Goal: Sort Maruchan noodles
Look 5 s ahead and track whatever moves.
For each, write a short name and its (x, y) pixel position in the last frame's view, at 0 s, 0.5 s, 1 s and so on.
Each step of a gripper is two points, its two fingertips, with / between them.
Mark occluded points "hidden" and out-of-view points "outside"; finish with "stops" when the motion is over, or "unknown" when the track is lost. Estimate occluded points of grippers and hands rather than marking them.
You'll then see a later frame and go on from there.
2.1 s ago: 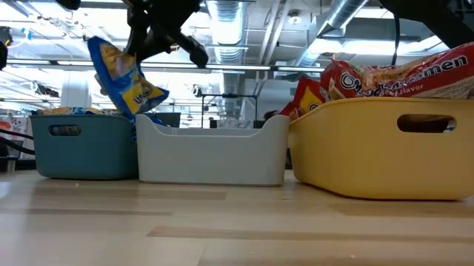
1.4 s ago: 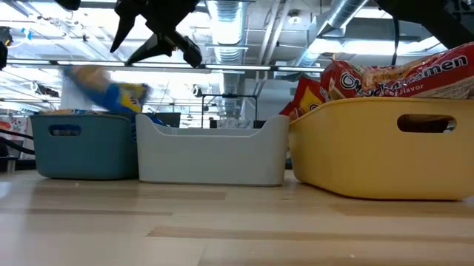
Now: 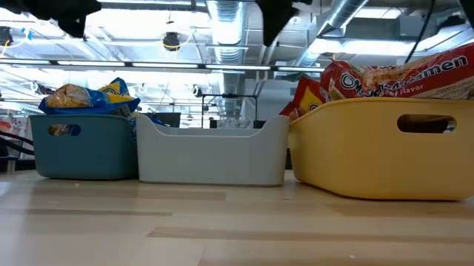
robot's left gripper: (101, 4)/(101, 4) (106, 12)/(106, 12) (116, 39)/(116, 39) (126, 72)/(126, 72) (127, 82)/(127, 82) stops
robot's right gripper: (267, 46)/(267, 46) (258, 47)/(258, 47) (263, 42)/(264, 42) (273, 32)/(273, 32) (292, 25)/(292, 26) (336, 55)/(336, 55) (356, 92)/(356, 92) (366, 105)/(365, 106) stops

